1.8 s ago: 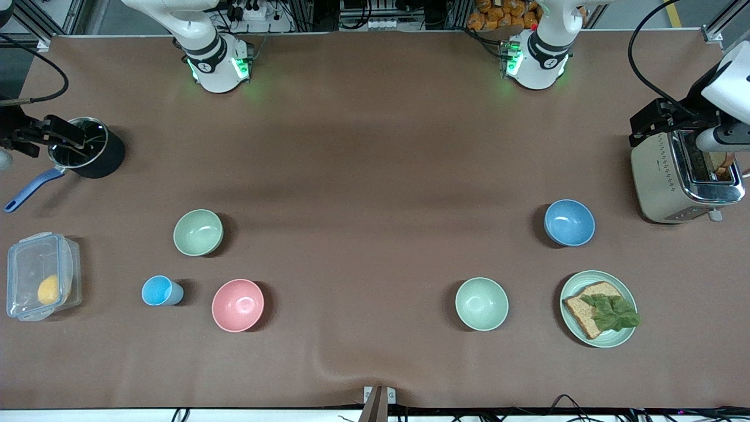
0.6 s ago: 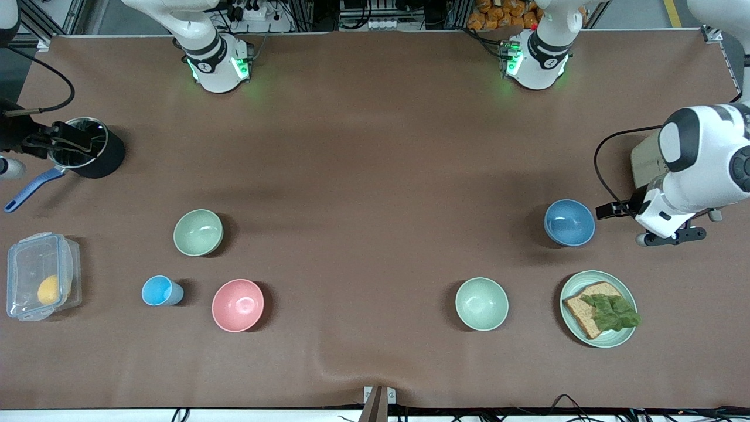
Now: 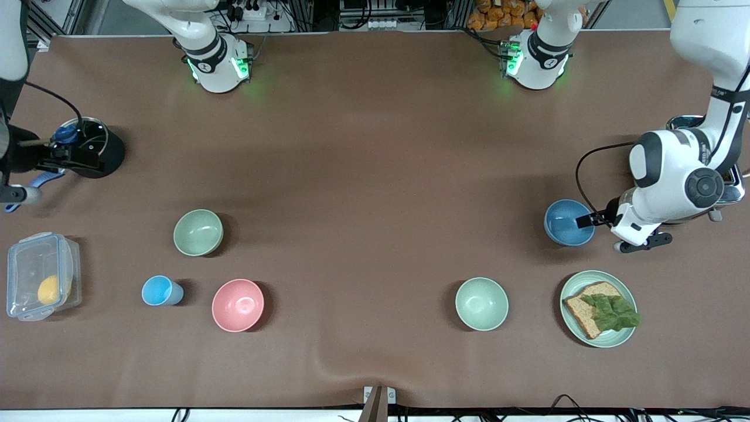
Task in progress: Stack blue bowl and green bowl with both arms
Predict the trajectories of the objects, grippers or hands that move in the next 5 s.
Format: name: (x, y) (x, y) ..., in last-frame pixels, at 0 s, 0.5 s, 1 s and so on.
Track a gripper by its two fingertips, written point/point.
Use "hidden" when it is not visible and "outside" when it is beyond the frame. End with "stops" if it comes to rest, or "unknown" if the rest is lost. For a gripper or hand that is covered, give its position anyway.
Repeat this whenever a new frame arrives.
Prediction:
blue bowl: (570, 223) (570, 223) (567, 227) (572, 235) (588, 237) (597, 231) (593, 223) (587, 216) (564, 210) (515, 214) (452, 222)
green bowl: (198, 232) (198, 232) (198, 232) (198, 232) (202, 232) (210, 229) (246, 230) (297, 235) (343, 239) (353, 241) (353, 243)
robot's left gripper: (580, 225)/(609, 218) (578, 226)/(595, 221) (584, 224)/(586, 223) (589, 229)/(591, 229) (613, 233)/(615, 232) (623, 229)/(625, 229) (626, 220)/(628, 219) (613, 212)/(616, 212) (589, 203)/(591, 203) (542, 202)/(544, 201) (471, 211)/(472, 210)
robot's right gripper: (62, 170)/(103, 168) (109, 198)/(144, 197) (154, 228)/(184, 226) (178, 230)/(205, 229) (184, 231)/(203, 229) (193, 229)/(195, 229) (220, 227)/(222, 227) (282, 228)/(284, 228) (332, 231)/(333, 232) (338, 230)/(345, 234) (313, 231)/(335, 249)

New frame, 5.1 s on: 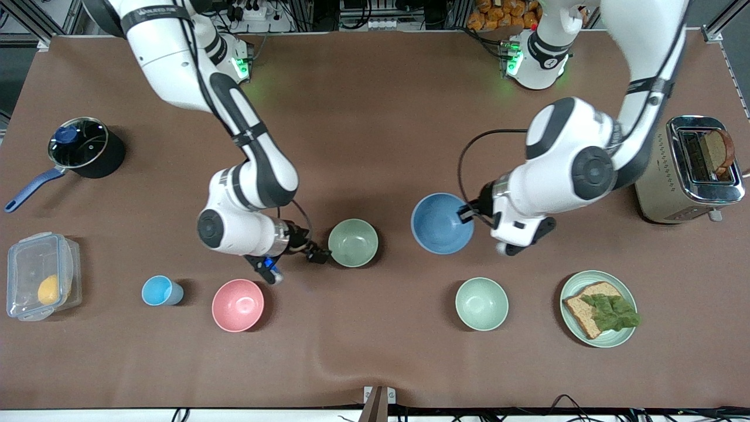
blue bowl: (443, 223) (410, 231) (396, 235) (375, 237) (358, 239) (352, 242) stops
robot's left gripper: (461, 212)/(463, 211) (428, 219)/(429, 218) (415, 223)/(416, 222) (390, 226)/(391, 225) (375, 228)/(377, 228) (370, 232)/(372, 231) (371, 233)/(373, 232) (370, 232)/(371, 231) (367, 229)/(369, 228) (367, 231)/(372, 228) (365, 249)/(386, 235)
robot's right gripper: (309, 234)/(329, 253) (307, 246)/(321, 273) (310, 246)/(324, 272) stops

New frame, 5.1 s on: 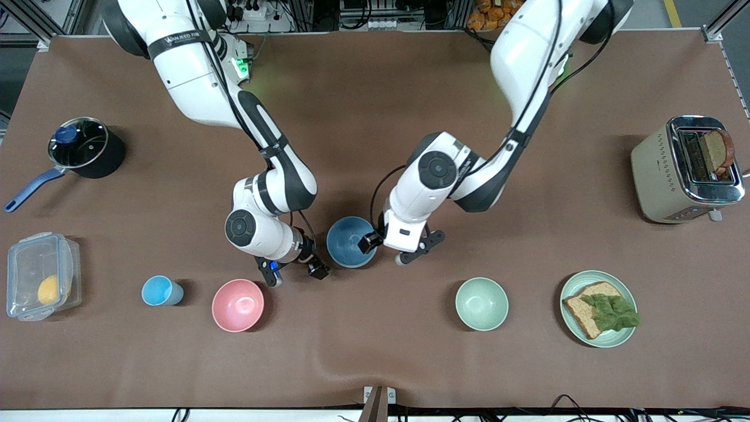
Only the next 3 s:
robot's left gripper: (367, 252)/(391, 237) (457, 247)/(487, 223) (580, 193)/(623, 178) (627, 170)/(676, 163) (643, 157)/(694, 152) stops
robot's right gripper: (313, 245)/(327, 269) (299, 240)/(319, 261) (258, 232)/(285, 247) (183, 208)/(216, 214) (117, 175)/(156, 174) (67, 152)/(110, 152) (63, 166)/(107, 166)

